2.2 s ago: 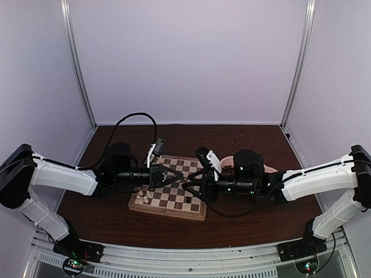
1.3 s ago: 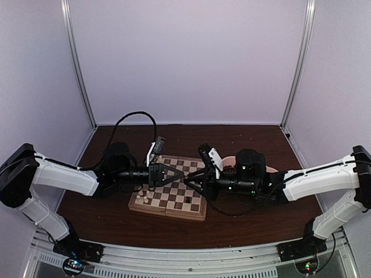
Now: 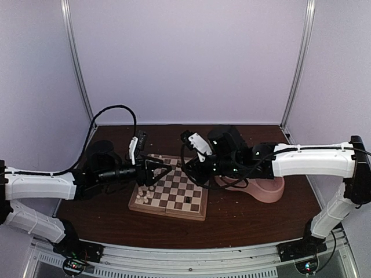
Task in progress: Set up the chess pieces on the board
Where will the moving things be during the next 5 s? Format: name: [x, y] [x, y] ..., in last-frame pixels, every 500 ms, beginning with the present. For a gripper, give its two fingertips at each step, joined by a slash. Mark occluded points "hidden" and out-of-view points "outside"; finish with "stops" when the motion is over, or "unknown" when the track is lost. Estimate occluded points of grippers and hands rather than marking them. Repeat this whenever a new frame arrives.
left gripper: [172, 168]/[163, 162] [165, 172]/[154, 164] [160, 173]/[148, 164] [159, 172]/[147, 163] [159, 171]/[147, 162] [157, 171]/[144, 162] [153, 171]/[140, 163] [150, 170]/[135, 161] stops
right gripper: [181, 168]/[183, 166] [193, 173]/[195, 171] [199, 182]/[200, 179] [199, 188]/[200, 185] [198, 189]/[199, 186] [196, 190]/[198, 187] [195, 189]/[197, 186] [194, 188]/[196, 185] stops

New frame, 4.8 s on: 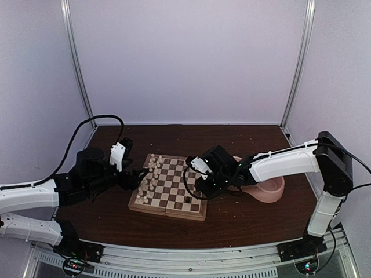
right gripper: [195, 186]/[197, 183] [195, 186]/[197, 183] [198, 173]/[199, 170] [201, 164]/[202, 161] [200, 163]/[201, 160] [199, 163]/[201, 160] [198, 162]/[201, 160] [198, 162]/[201, 160] [198, 162]/[201, 160] [198, 164]/[201, 159] [192, 168]/[195, 161]

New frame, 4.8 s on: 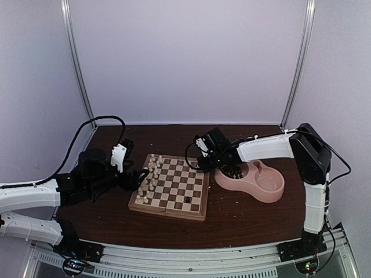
right gripper: [198, 166]/[201, 158] [186, 172]/[190, 165] [186, 183]/[189, 176] [187, 194]/[190, 188] [186, 200]/[189, 194] [186, 202]/[189, 196] [187, 201]/[189, 197] [187, 200]/[188, 197] [187, 198]/[188, 195] [189, 180]/[191, 177] [189, 167]/[191, 164]

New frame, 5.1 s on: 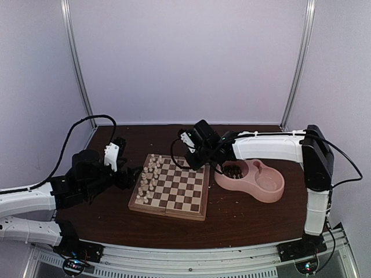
right gripper: [189, 164]/[191, 162] [191, 164]/[193, 161] [191, 165]/[193, 162] [191, 165]/[193, 162] [191, 165]/[193, 162] [191, 166]/[193, 161] [196, 166]/[199, 161] [213, 167]/[216, 161] [231, 167]/[232, 162] [229, 171]/[231, 165] [228, 174]/[230, 169]

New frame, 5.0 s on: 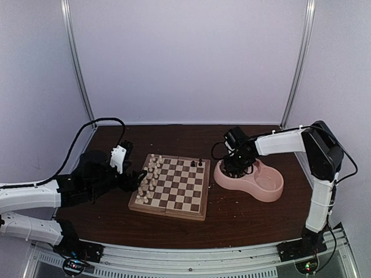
right gripper: [228, 174]/[230, 169] [230, 170]/[232, 166] [232, 166]/[234, 163] [231, 168]/[233, 164] [233, 170]/[234, 166] [231, 172]/[233, 167] [228, 173]/[230, 168] [228, 171]/[230, 167] [229, 167]/[231, 163] [229, 166]/[230, 162] [227, 170]/[228, 163]

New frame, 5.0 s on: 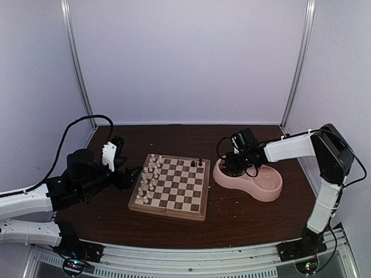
left gripper: [143, 167]/[128, 158] [143, 167]/[129, 159] [144, 169]/[130, 160] [145, 169]/[130, 160] [145, 169]/[130, 160] [145, 169]/[130, 161] [145, 170]/[130, 161] [145, 169]/[130, 160] [145, 170]/[131, 161] [148, 173]/[134, 163] [151, 174]/[137, 164]
right gripper: [227, 170]/[228, 163] [226, 170]/[228, 163] [225, 170]/[227, 166] [225, 167]/[227, 163] [225, 164]/[227, 159] [225, 167]/[227, 162] [224, 170]/[226, 166] [225, 168]/[227, 165] [226, 163]/[228, 161] [223, 160]/[225, 157] [213, 156]/[214, 153]

